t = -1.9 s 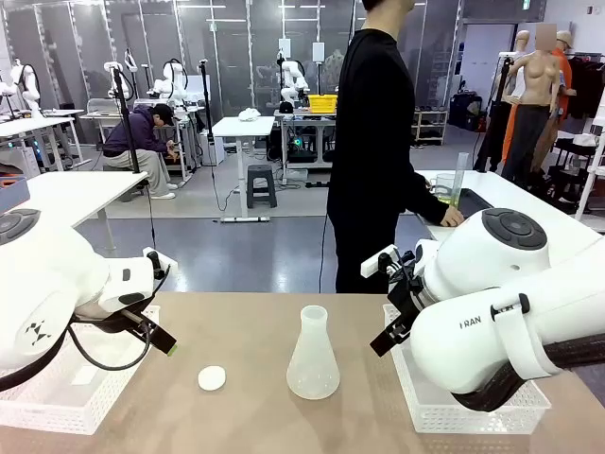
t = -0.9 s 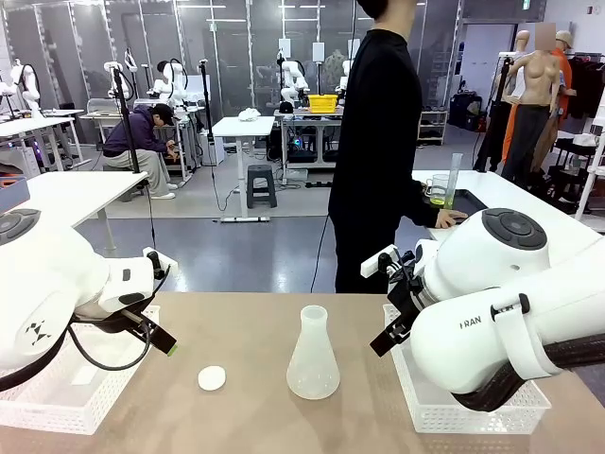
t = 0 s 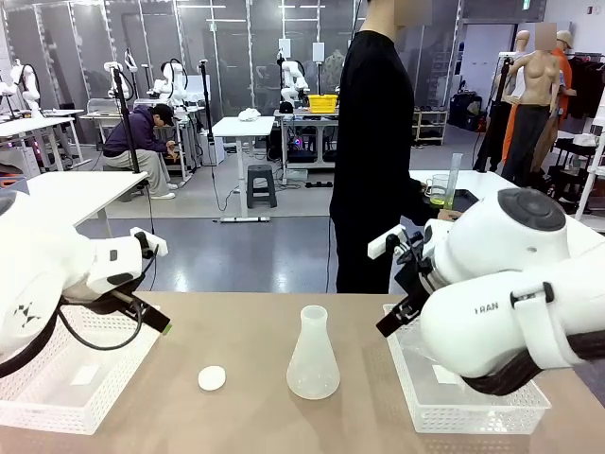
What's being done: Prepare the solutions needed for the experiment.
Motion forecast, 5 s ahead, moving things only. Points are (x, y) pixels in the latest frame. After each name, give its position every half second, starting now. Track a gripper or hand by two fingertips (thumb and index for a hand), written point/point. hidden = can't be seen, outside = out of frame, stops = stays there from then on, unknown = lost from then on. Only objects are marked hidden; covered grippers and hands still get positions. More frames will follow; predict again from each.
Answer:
plastic graduated cylinder: (451, 187) (451, 187) (451, 187) (451, 187) (451, 187) (451, 187) (446, 185) (419, 180) (364, 189) (304, 195) (273, 206)
clear plastic beaker: (441, 190) (441, 190) (441, 190) (441, 190) (441, 190) (441, 190) (441, 190) (438, 188) (407, 192) (354, 203) (334, 219)
hand on the left: (452, 213)/(465, 216) (450, 212)/(462, 216) outside outside outside (450, 192)/(457, 194) (448, 190)/(453, 196) (423, 186)/(426, 194) (366, 194)/(369, 204) (308, 198)/(309, 210) (279, 207)/(277, 221)
hand on the right: (425, 184)/(424, 190) (425, 184)/(424, 190) (426, 179)/(425, 185) (427, 174)/(426, 180) (431, 174)/(429, 180) (434, 174)/(431, 181) (435, 173)/(432, 180) (430, 171)/(430, 177) (403, 172)/(407, 178) (359, 183)/(365, 189) (343, 197)/(351, 204)
robot's left gripper: (165, 332)/(134, 313) (169, 325)/(138, 307) (192, 305)/(161, 303) (190, 285)/(171, 300) (194, 289)/(175, 307) (181, 262)/(180, 294) (154, 242)/(163, 280) (144, 248)/(151, 291) stops
robot's right gripper: (414, 310)/(382, 333) (412, 303)/(380, 326) (404, 294)/(367, 299) (388, 284)/(361, 265) (384, 284)/(357, 263) (373, 272)/(364, 237) (374, 276)/(371, 239) (378, 276)/(377, 238) (380, 279)/(379, 241) (369, 275)/(357, 248) (395, 273)/(375, 280)

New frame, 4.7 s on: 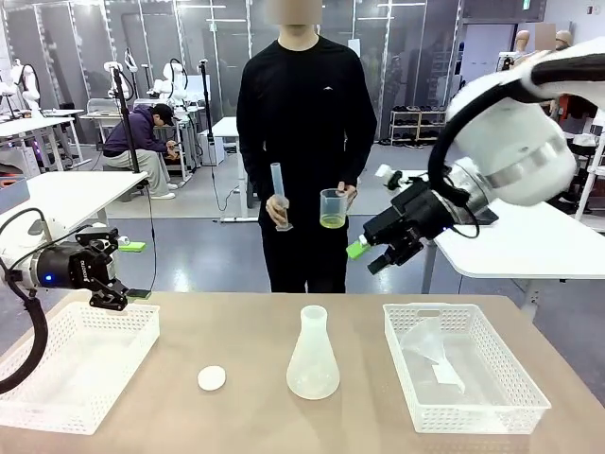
plastic graduated cylinder: (280, 198) (268, 211) (257, 224) (243, 236) (227, 250) (226, 255) (232, 255) stops
clear plastic beaker: (333, 208) (334, 227) (336, 246) (324, 259) (316, 265) (311, 271) stops
hand on the left: (285, 200)/(285, 212) (275, 212)/(271, 226) (265, 225)/(258, 241) (251, 239)/(245, 255) (238, 253)/(231, 270) (237, 259)/(229, 275) (243, 259)/(237, 276) stops
hand on the right: (341, 187)/(349, 194) (344, 204)/(352, 212) (346, 221)/(356, 229) (334, 232)/(345, 239) (324, 236)/(335, 243) (319, 241)/(331, 248) stops
robot's right gripper: (370, 273)/(351, 258) (405, 262)/(385, 279) (411, 268)/(391, 287) (409, 268)/(405, 295) (416, 271)/(422, 297) (416, 272)/(424, 298) (420, 303)/(431, 318) (425, 309)/(440, 319) (422, 317)/(438, 325) (423, 328)/(441, 333) (428, 336)/(440, 337)

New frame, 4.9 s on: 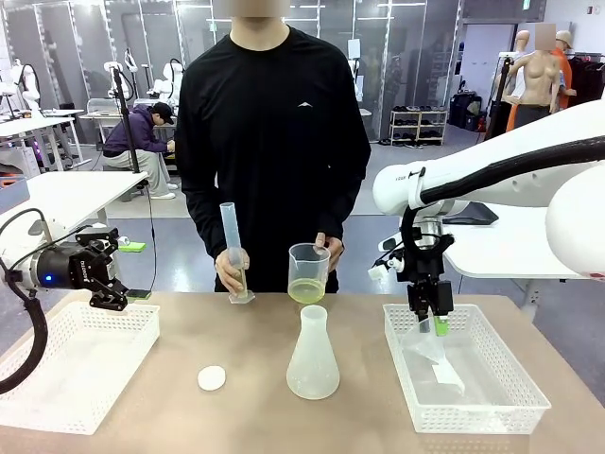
translucent plastic funnel: (428, 345) (428, 345) (431, 345) (433, 304) (435, 263) (435, 251) (435, 248) (436, 249) (427, 250) (387, 251) (330, 251)
robot's right gripper: (426, 335)/(440, 337) (431, 338)/(435, 339) (433, 340)/(434, 340) (431, 325)/(432, 326) (432, 264)/(432, 264) (434, 243)/(434, 245) (438, 256)/(438, 258) (434, 258)/(434, 259) (435, 258)/(435, 259) (384, 261)/(384, 262) (338, 261)/(338, 263)

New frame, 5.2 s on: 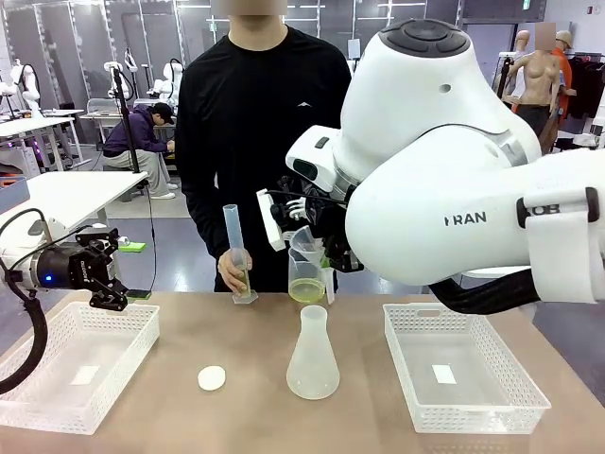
translucent plastic funnel: (314, 252) (304, 246) (303, 252) (303, 261) (303, 270) (306, 286) (307, 290) (309, 295) (311, 297) stops
robot's right gripper: (325, 261)/(325, 263) (317, 258)/(317, 260) (316, 265)/(316, 266) (315, 276)/(316, 277) (316, 285)/(317, 286) (316, 301)/(317, 303) (316, 304)/(317, 305) (316, 305)/(320, 316) (313, 292)/(324, 328) (323, 301)/(334, 332) (315, 296)/(325, 328)

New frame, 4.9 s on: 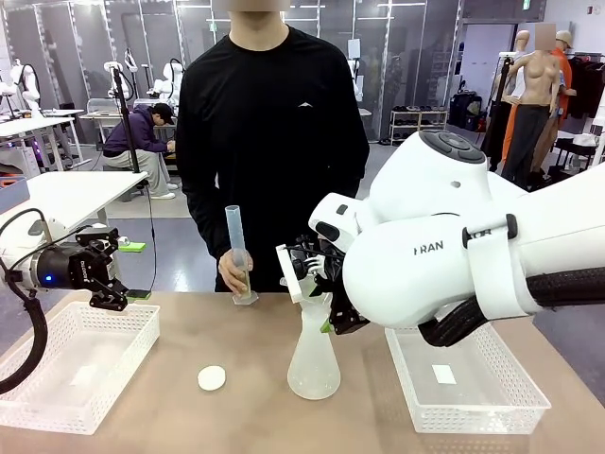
plastic graduated cylinder: (238, 255) (238, 255) (239, 254) (239, 254) (245, 247) (251, 237) (257, 235) (261, 245) stops
clear plastic beaker: (308, 273) (308, 273) (308, 272) (309, 271) (326, 261) (347, 247) (359, 243) (357, 253) stops
hand on the left: (251, 259)/(244, 275) (251, 259)/(244, 275) (251, 258)/(245, 274) (251, 258)/(245, 274) (250, 247)/(246, 266) (249, 233)/(248, 255) (250, 226)/(248, 250) (254, 232)/(246, 252) stops
hand on the right: outside outside (319, 242)/(330, 249) (319, 242)/(331, 249) (335, 229)/(346, 236) (354, 212)/(365, 219) (361, 206)/(373, 213) (352, 219)/(365, 223) (344, 224)/(358, 226) (340, 224)/(354, 225) (336, 222)/(348, 222)
robot's right gripper: (314, 297)/(324, 329) (315, 295)/(325, 326) (328, 251)/(332, 283) (413, 239)/(405, 258) (448, 271)/(437, 281) (446, 289)/(434, 296) (432, 298)/(422, 298) (432, 284)/(435, 262) (439, 287)/(445, 261) stops

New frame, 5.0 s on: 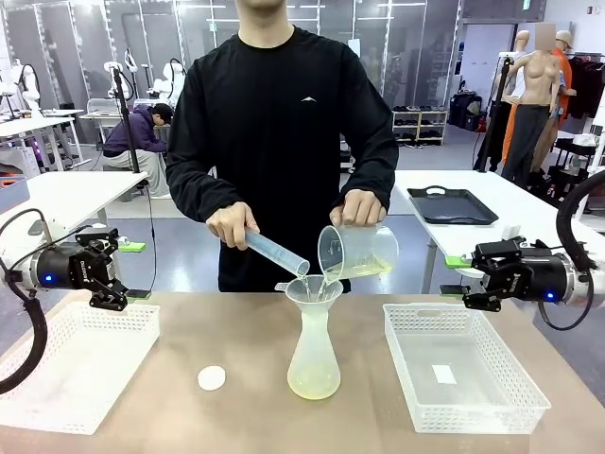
plastic graduated cylinder: (265, 247) (267, 247) (265, 247) (264, 244) (264, 242) (231, 243) (242, 237) (281, 236) (344, 233) (406, 284) (412, 294)
clear plastic beaker: (357, 253) (357, 252) (354, 252) (355, 248) (356, 245) (349, 258) (349, 246) (372, 251) (443, 274) (456, 319) (456, 325)
hand on the left: (258, 230)/(244, 249) (260, 230)/(246, 247) (259, 230)/(244, 247) (258, 229)/(245, 248) (256, 228)/(247, 250) (238, 249)/(236, 267) (252, 247)/(250, 259) (282, 239)/(284, 249) (351, 236)/(355, 242) (407, 287)/(412, 297) (323, 268)/(323, 277)
hand on the right: (336, 222)/(348, 222) (330, 223)/(340, 222) (321, 227)/(331, 224) (332, 218)/(343, 219) (342, 208)/(355, 213) (355, 229)/(364, 235) (354, 216)/(365, 224) (372, 224)/(381, 227) (435, 244)/(445, 248) (459, 288)/(472, 288) (414, 275)/(424, 275)
robot's right gripper: (439, 289)/(445, 263) (439, 289)/(445, 263) (439, 289)/(445, 263) (439, 289)/(445, 263) (439, 289)/(444, 263) (439, 289)/(444, 263) (439, 289)/(444, 263) (439, 289)/(444, 263) (439, 284)/(442, 259) (442, 266)/(431, 244) (446, 260)/(420, 244)

